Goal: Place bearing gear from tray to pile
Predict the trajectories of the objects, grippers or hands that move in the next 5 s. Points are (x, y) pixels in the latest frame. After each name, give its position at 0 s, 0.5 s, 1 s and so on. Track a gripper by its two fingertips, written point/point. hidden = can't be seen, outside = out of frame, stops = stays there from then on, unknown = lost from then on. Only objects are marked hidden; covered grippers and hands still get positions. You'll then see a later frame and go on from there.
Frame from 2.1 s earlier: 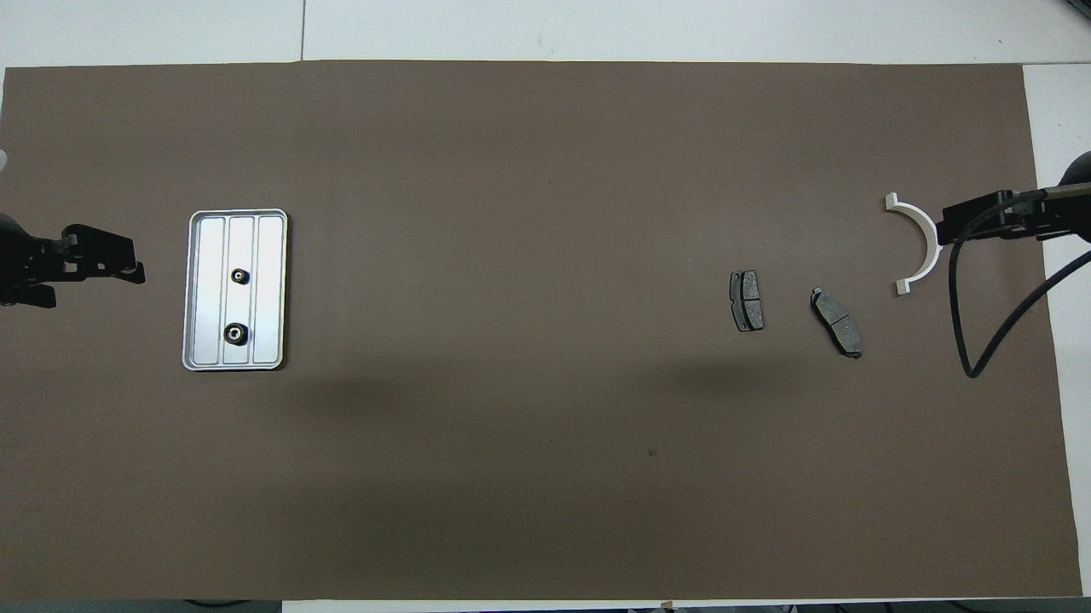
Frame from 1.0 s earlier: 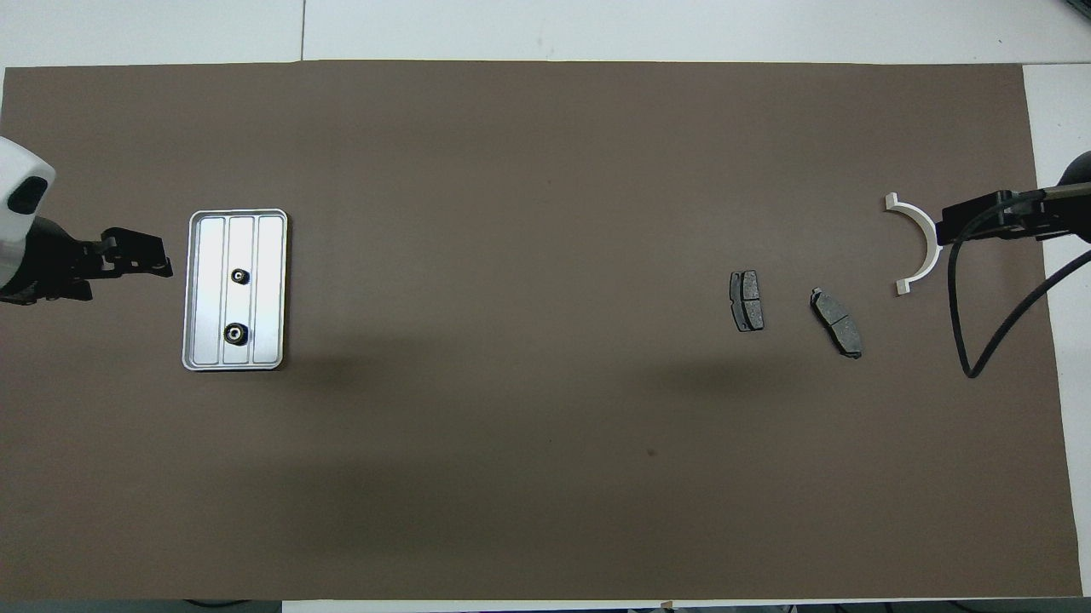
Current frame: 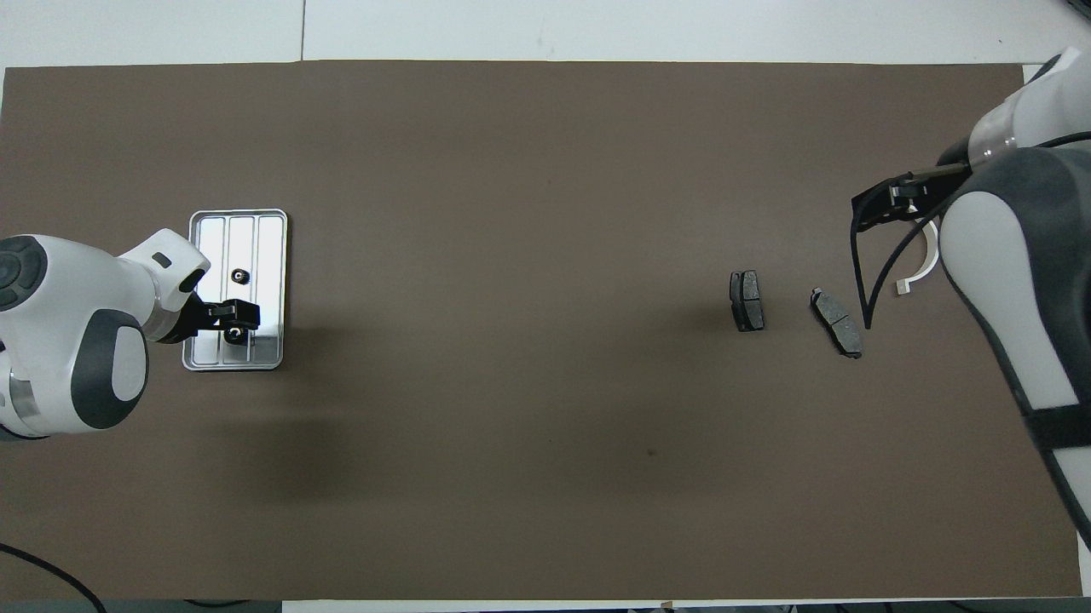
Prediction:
large black bearing gear: (235, 334) (235, 334) (235, 334) (235, 334) (236, 332) (332, 304) (442, 274) hidden hidden (488, 293) (488, 293)
robot's left gripper: (249, 319)/(193, 326) (255, 320)/(206, 325) (255, 321)/(207, 326) (253, 327)/(219, 331) (248, 325)/(226, 328) (348, 266)/(327, 275) (499, 266)/(481, 278) (497, 277)/(479, 288) (494, 283)/(474, 295) (431, 250)/(377, 280) (266, 253)/(207, 273)
robot's right gripper: (940, 216)/(861, 222) (851, 210)/(781, 217) (829, 210)/(762, 217) (796, 216)/(730, 218) (770, 221)/(704, 218) (766, 217)/(700, 215) (733, 223)/(668, 214) (721, 224)/(656, 214) (713, 229)/(649, 219) (687, 238)/(624, 226) (590, 278)/(530, 257)

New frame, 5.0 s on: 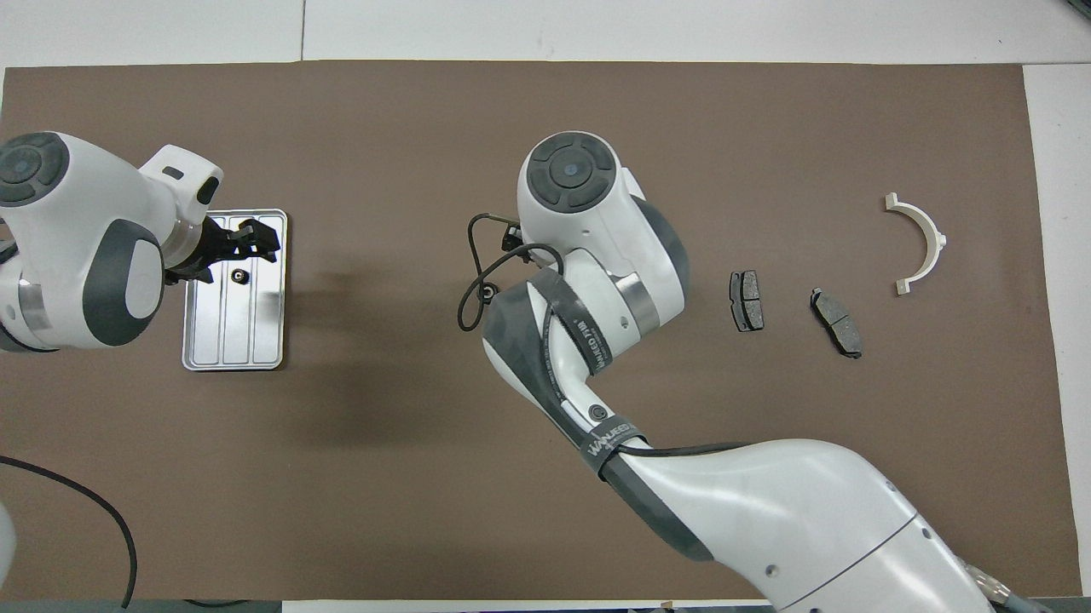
robot's left gripper: (271, 253)/(210, 274) (243, 257)/(204, 267) (254, 268)/(218, 278) (256, 270)/(220, 279) (253, 268)/(223, 276) (253, 267)/(222, 275) (252, 267)/(227, 274) (247, 269)/(233, 273) (331, 239)/(317, 246) (479, 263)/(466, 271) (486, 257)/(474, 265)
robot's right gripper: (597, 274)/(536, 254) (542, 299)/(487, 275) (528, 305)/(476, 281) (522, 301)/(471, 277) (509, 299)/(473, 281) (500, 292)/(481, 282) (599, 220)/(577, 215) (732, 169)/(709, 168) (779, 175)/(757, 175) stops

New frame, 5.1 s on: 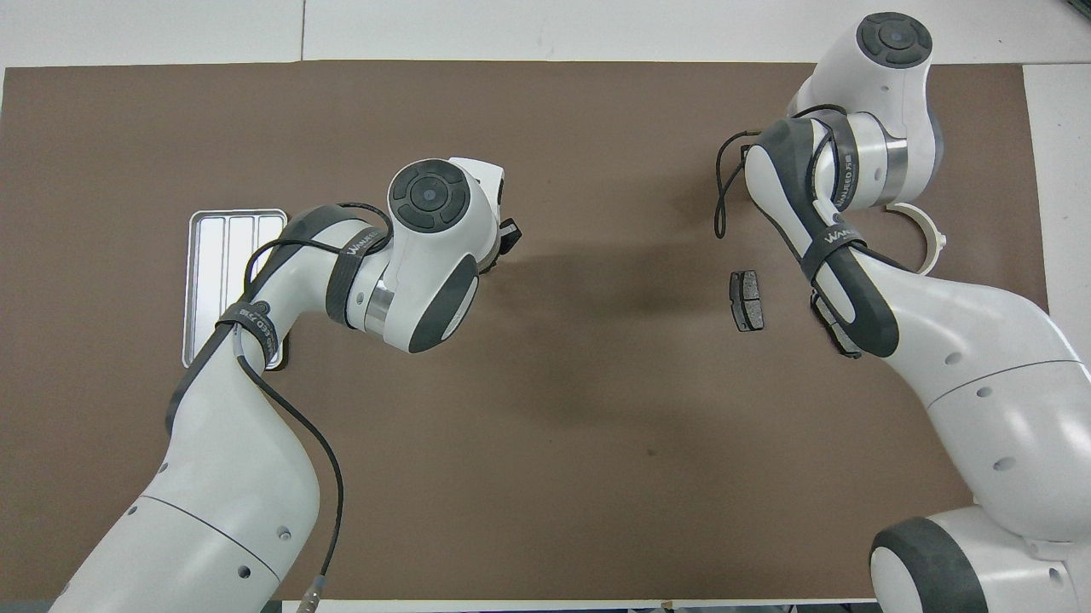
robot's left gripper: (488, 258)/(476, 266) (493, 265)/(481, 273) (494, 266)/(482, 274) (490, 243)/(445, 275) (307, 218)/(242, 253) (158, 262)/(75, 289) (158, 289)/(76, 314) (154, 280)/(71, 301) (152, 278)/(70, 299) (132, 272)/(47, 291) (128, 269)/(42, 286)
robot's right gripper: (779, 180)/(758, 180) (798, 176)/(743, 177) (781, 181)/(723, 182) (712, 202)/(653, 192) (604, 245)/(549, 221) (541, 277)/(487, 252) (524, 288)/(472, 266) (520, 287)/(478, 268) (504, 278)/(491, 272) (539, 251)/(525, 246) (719, 170)/(703, 168)

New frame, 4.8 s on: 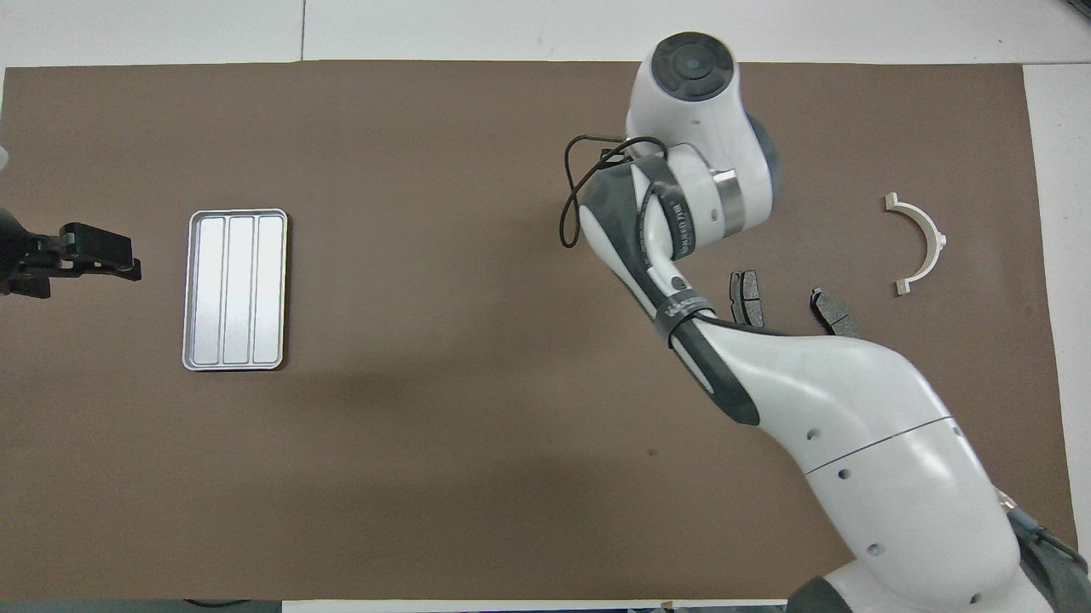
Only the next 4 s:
robot's right gripper: (655, 188)/(639, 186) (801, 162)/(786, 161) (831, 181)/(816, 181) (825, 190)/(811, 189) (838, 187)/(798, 185) (941, 144)/(865, 140) (1042, 171)/(948, 167) (1056, 253)/(960, 251) (1063, 266)/(965, 264)

